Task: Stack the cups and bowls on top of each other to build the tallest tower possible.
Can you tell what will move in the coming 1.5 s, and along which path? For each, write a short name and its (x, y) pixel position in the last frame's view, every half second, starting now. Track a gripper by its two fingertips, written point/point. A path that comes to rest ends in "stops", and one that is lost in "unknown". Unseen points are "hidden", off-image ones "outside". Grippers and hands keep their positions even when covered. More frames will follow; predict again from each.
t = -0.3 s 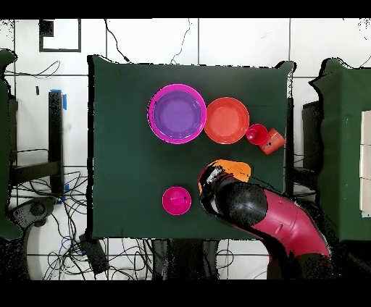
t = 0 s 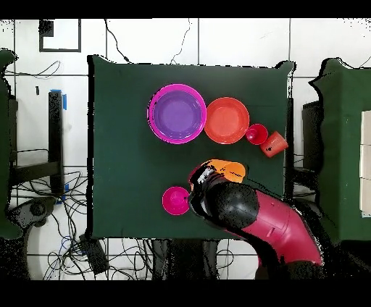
orange plastic cup: (274, 144) (278, 150) (280, 153) (280, 153)
gripper: (203, 180)/(203, 180) (182, 189)/(182, 189) (181, 176)/(181, 176) (190, 147)/(190, 147)

